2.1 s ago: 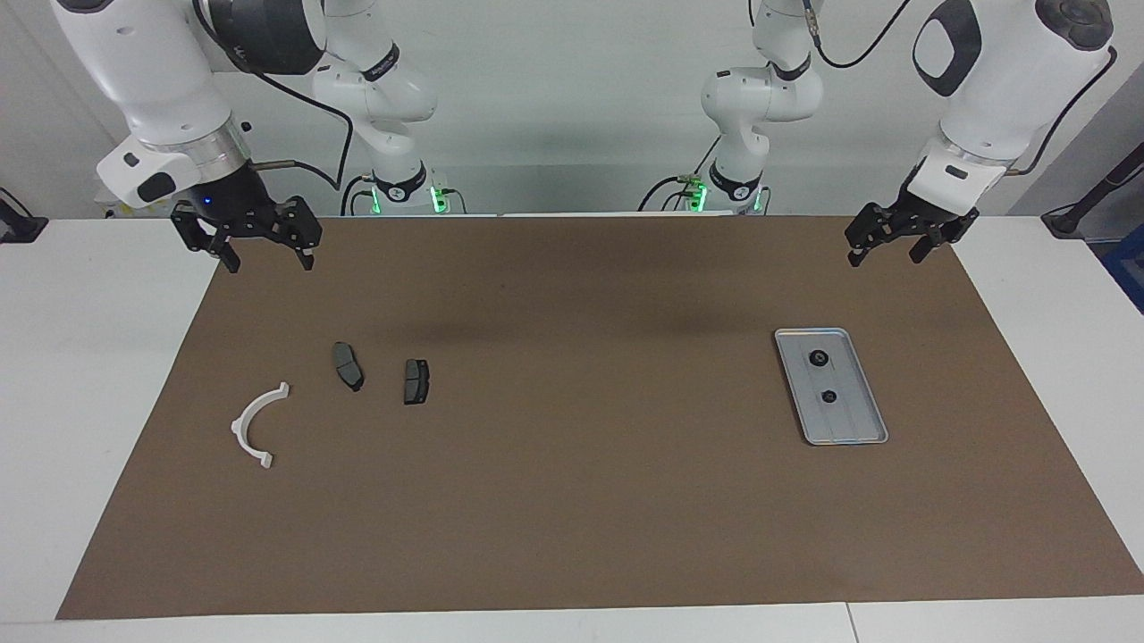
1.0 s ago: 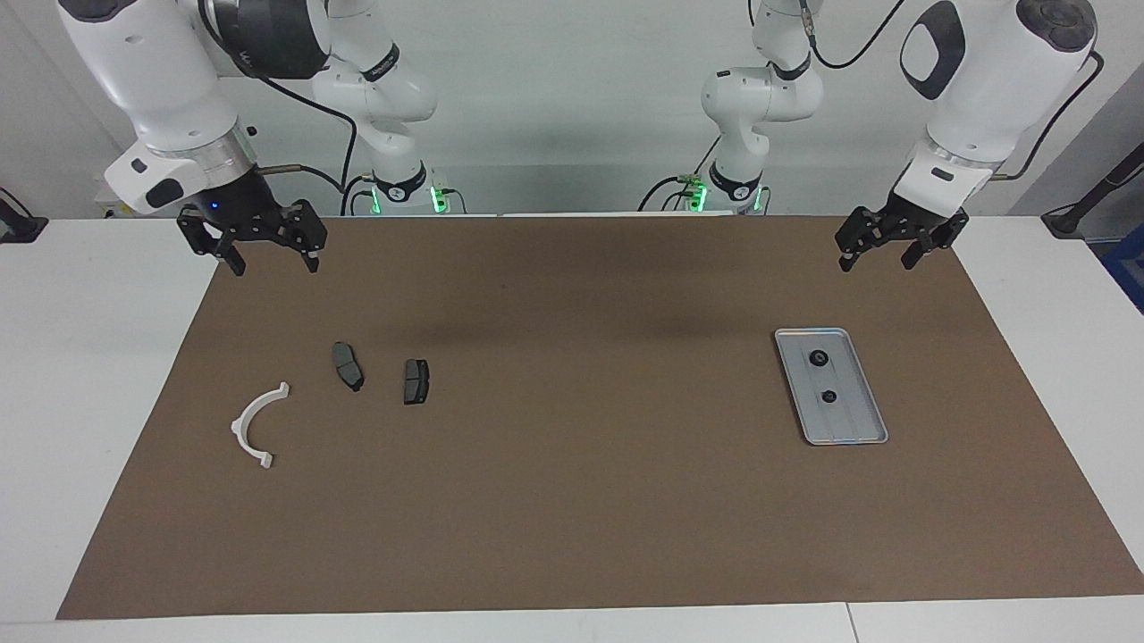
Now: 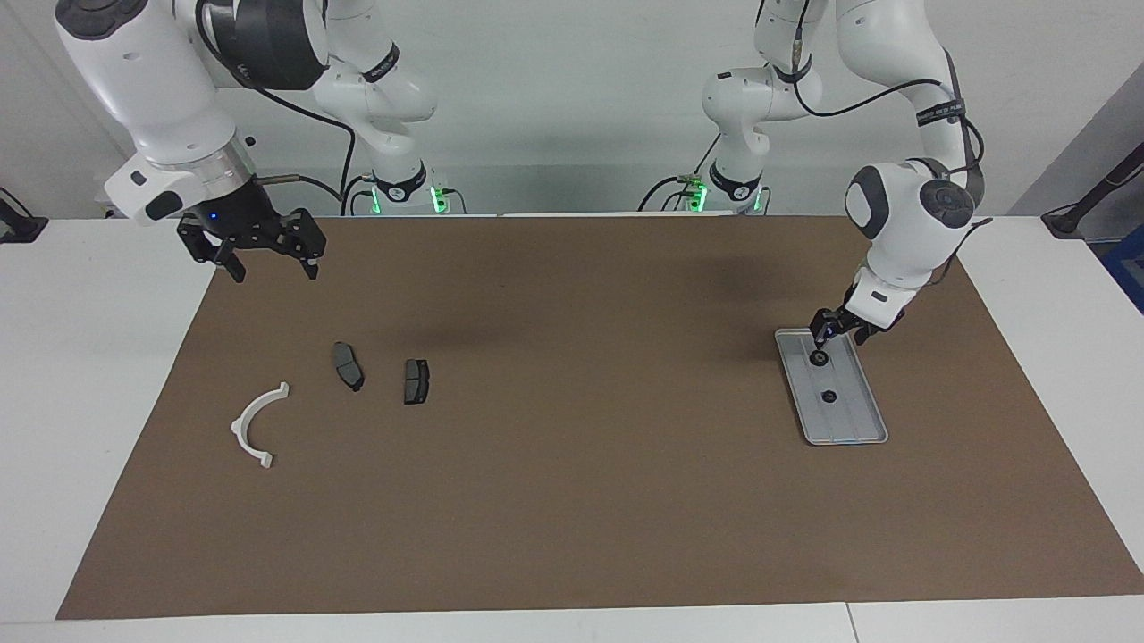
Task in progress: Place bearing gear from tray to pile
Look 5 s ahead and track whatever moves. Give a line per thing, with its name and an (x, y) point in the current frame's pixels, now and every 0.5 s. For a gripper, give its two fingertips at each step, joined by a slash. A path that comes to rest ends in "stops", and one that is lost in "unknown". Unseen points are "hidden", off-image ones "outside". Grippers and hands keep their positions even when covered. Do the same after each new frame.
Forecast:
larger black bearing gear: (819, 357) (819, 357) (819, 357) (799, 359) (750, 363) (701, 367) (660, 373) (631, 382) stops
robot's left gripper: (822, 347)/(858, 342) (812, 356)/(839, 352) (808, 360)/(835, 356) (810, 360)/(833, 357) (812, 361)/(828, 358) (750, 373)/(766, 367) (644, 391)/(659, 383) (619, 391)/(633, 382) (617, 392)/(637, 380) (697, 395)/(738, 373) (821, 388)/(863, 374)
robot's right gripper: (243, 277)/(311, 274) (240, 272)/(308, 269) (237, 266)/(305, 264) (218, 259)/(289, 259) (219, 240)/(290, 241) (223, 235)/(294, 235) (221, 238)/(293, 238) (230, 250)/(299, 249) (260, 300)/(326, 294) (357, 347)/(418, 345) (433, 368)/(489, 375)

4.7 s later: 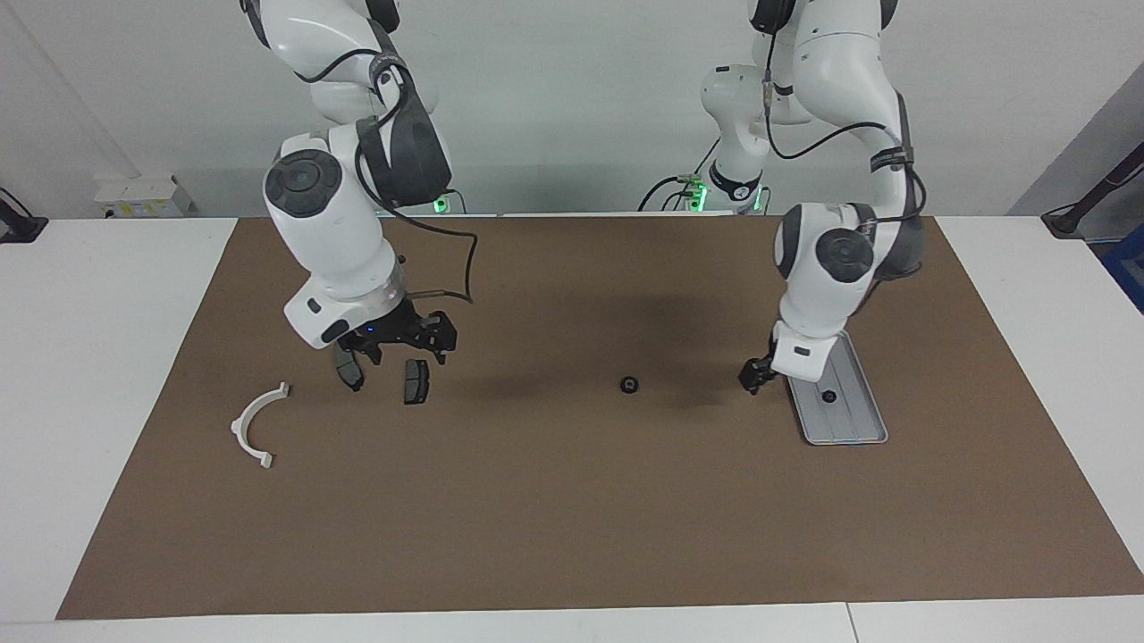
larger black bearing gear: (629, 384) (629, 384) (629, 384) (629, 384) (629, 384) (629, 384) (629, 384) (629, 384) (629, 384) (610, 393) (535, 413)
smaller black bearing gear: (829, 397) (829, 397) (829, 397) (829, 397) (829, 397) (829, 397) (829, 397) (833, 389) (836, 379) (817, 377) (721, 374)
robot's left gripper: (755, 392)/(798, 373) (826, 392)/(864, 379) (818, 395)/(844, 387) (819, 395)/(841, 388) (820, 397)/(842, 390) (819, 400)/(842, 393) (824, 399)/(835, 396) (834, 392)/(844, 388) (838, 381)/(849, 377) (824, 381)/(834, 376) (723, 379)/(733, 373)
robot's right gripper: (381, 360)/(440, 360) (456, 367)/(510, 375) (539, 367)/(589, 379) (583, 371)/(631, 387) (599, 378)/(644, 393) (609, 379)/(650, 392) (612, 379)/(649, 391) (615, 384)/(643, 392) (620, 387)/(637, 392) (607, 396)/(624, 401) (528, 417)/(547, 422)

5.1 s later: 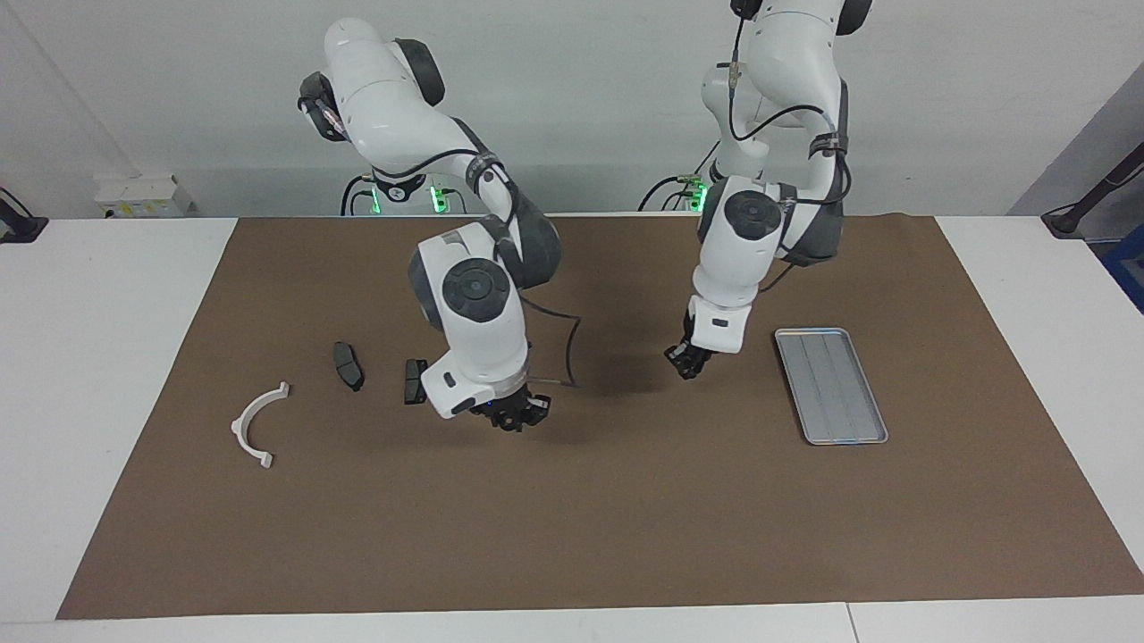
larger black bearing gear: (508, 420) (413, 421) (361, 432) (355, 453) (357, 469) stops
smaller black bearing gear: (685, 372) (648, 386) (629, 389) stops
robot's left gripper: (686, 378)/(696, 372) (634, 398)/(643, 392) (625, 394)/(635, 388) (622, 395)/(634, 387) (658, 404)/(693, 377) (819, 339)/(860, 315) (854, 294)/(898, 274) (865, 290)/(910, 273) (862, 290)/(908, 274) (859, 287)/(905, 271) (863, 273)/(910, 256)
robot's right gripper: (497, 423)/(517, 427) (404, 418)/(426, 420) (341, 436)/(363, 436) (344, 459)/(364, 459) (347, 472)/(367, 472) (347, 480)/(366, 480) (340, 481)/(373, 480) (387, 434)/(443, 442) (516, 388)/(565, 408) (596, 373)/(640, 395) (607, 372)/(650, 393)

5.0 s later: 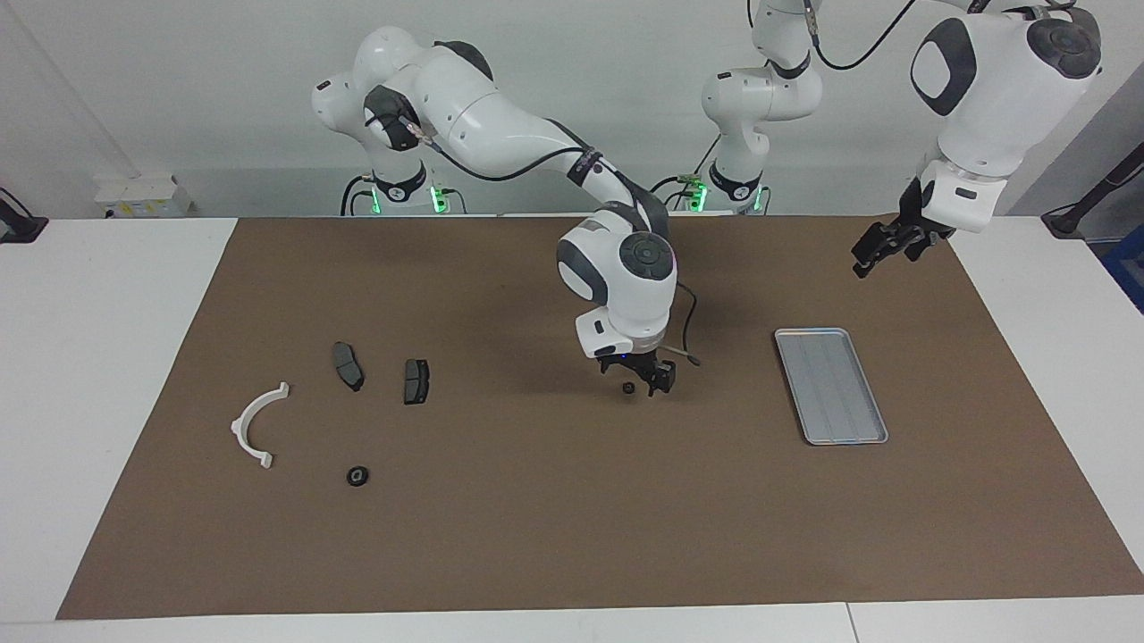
smaller black bearing gear: (627, 388) (627, 388) (627, 388) (627, 388) (627, 388) (620, 391) (554, 413) (413, 443) (320, 453) (295, 469) (305, 480)
robot's left gripper: (863, 272)/(910, 256) (861, 271)/(909, 255) (863, 268)/(911, 252) (862, 268)/(910, 252) (862, 268)/(910, 252) (862, 268)/(910, 252) (862, 268)/(910, 252) (862, 268)/(910, 252) (863, 267)/(911, 251) (870, 245)/(921, 233) (873, 239)/(929, 232)
robot's right gripper: (607, 372)/(650, 394) (603, 378)/(645, 399) (606, 380)/(643, 398) (615, 382)/(642, 395) (622, 385)/(639, 393) (625, 387)/(636, 392) (551, 412)/(563, 417) (397, 445)/(411, 446) (282, 455)/(297, 454) (289, 473)/(303, 472) (297, 481)/(310, 480)

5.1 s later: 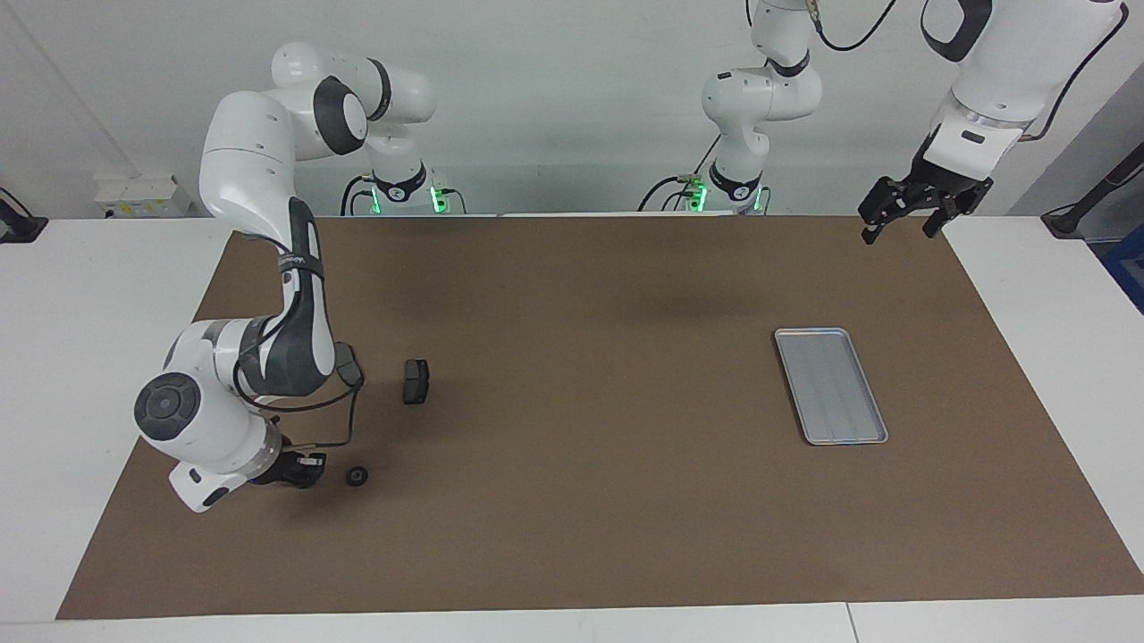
robot's right gripper: (297, 481)/(311, 480) (298, 481)/(312, 480) (286, 480)/(317, 479) (252, 420)/(315, 417) (217, 305)/(292, 302) (214, 259)/(290, 250) (223, 232)/(293, 224) (217, 265)/(286, 259) (223, 254)/(293, 250) (225, 263)/(293, 259) (227, 264)/(294, 264)

